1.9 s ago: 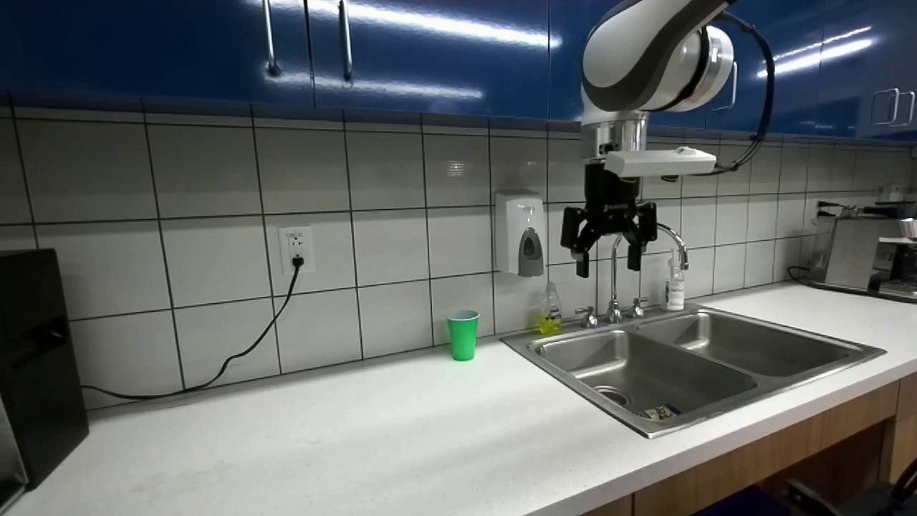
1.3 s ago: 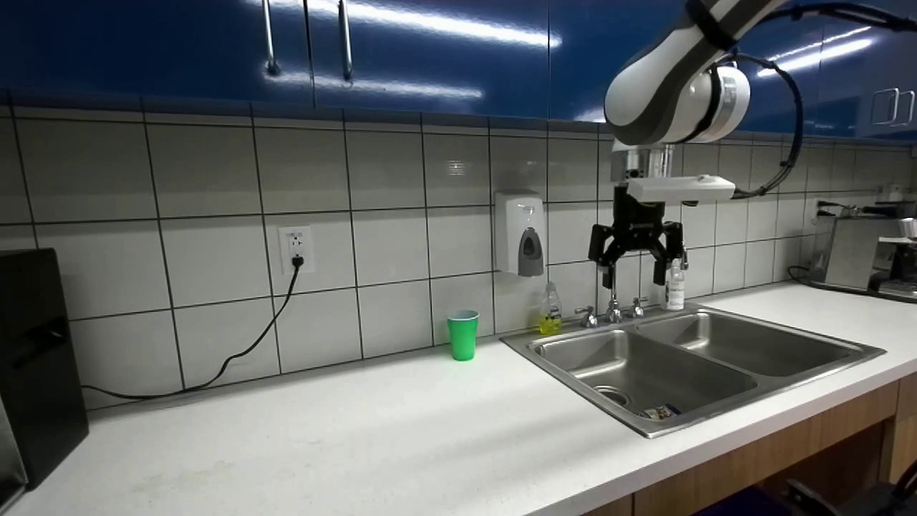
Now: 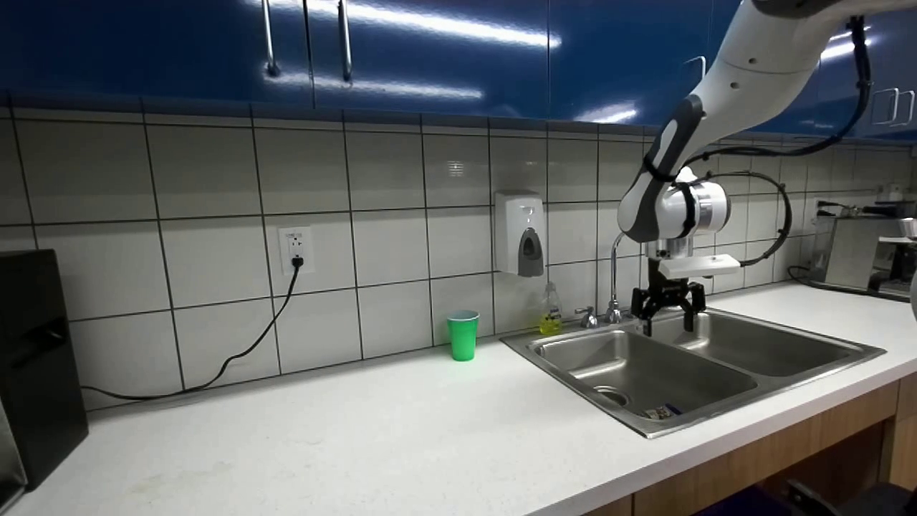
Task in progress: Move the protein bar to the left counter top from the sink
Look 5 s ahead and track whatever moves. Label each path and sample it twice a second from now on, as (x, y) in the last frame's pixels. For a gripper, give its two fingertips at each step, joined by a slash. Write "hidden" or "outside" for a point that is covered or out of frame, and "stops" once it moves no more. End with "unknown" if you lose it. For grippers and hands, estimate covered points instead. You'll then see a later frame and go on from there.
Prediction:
gripper: (687, 329)/(650, 335) (679, 358)/(646, 365) (675, 379)/(643, 387) (674, 388)/(643, 396) (674, 387)/(643, 395) (675, 393)/(641, 399) (670, 403)/(631, 400) (672, 409)/(633, 399) (665, 411)/(630, 398) (663, 417)/(630, 404) (664, 421)/(632, 407)

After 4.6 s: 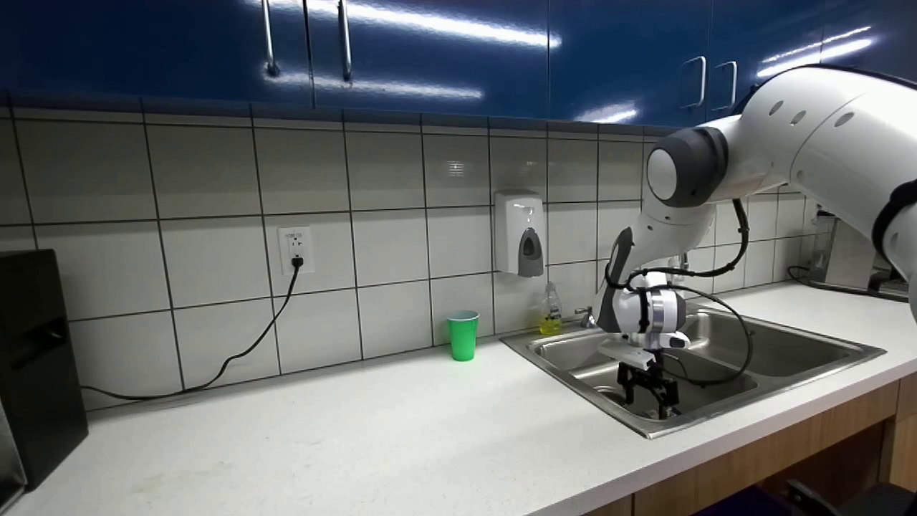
wrapped protein bar: (661, 416) (661, 416) (661, 416) (661, 416) (661, 416) (659, 416) (657, 414) (647, 397) (632, 363) (631, 348) (627, 350)
gripper: (663, 418)/(631, 404) (665, 422)/(633, 408) (668, 420)/(636, 407) (669, 420)/(636, 407) (670, 423)/(638, 410) (662, 424)/(645, 417) (658, 422)/(647, 418) (651, 406)/(641, 402) (637, 362)/(626, 358) (641, 345)/(628, 343) (635, 343)/(622, 343)

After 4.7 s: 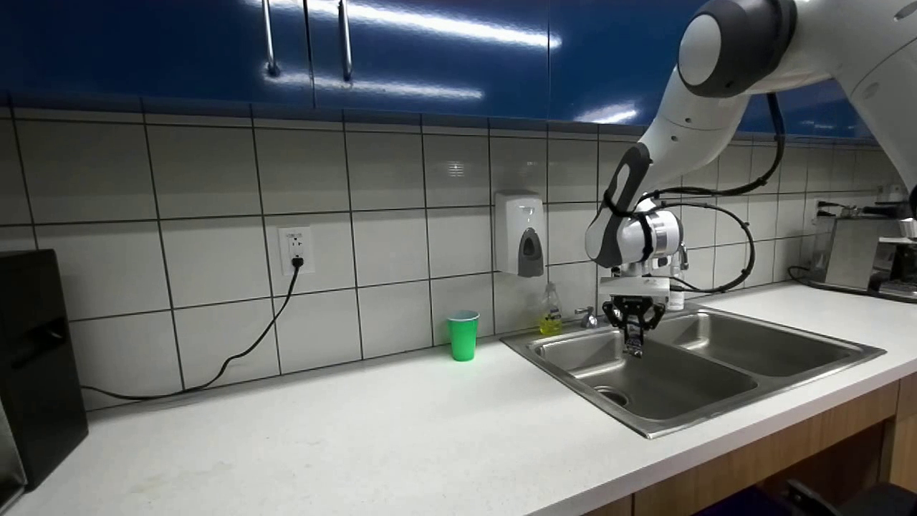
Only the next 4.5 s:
wrapped protein bar: (633, 347) (620, 355) (590, 384) (580, 401) (569, 418) (563, 429) stops
gripper: (641, 342)/(628, 342) (622, 349)/(609, 351) (592, 381)/(581, 385) (571, 412)/(563, 420) (566, 422)/(560, 431) (568, 415)/(558, 434) (570, 401)/(554, 427) (583, 372)/(555, 387) (609, 359)/(576, 372) (630, 365)/(596, 378)

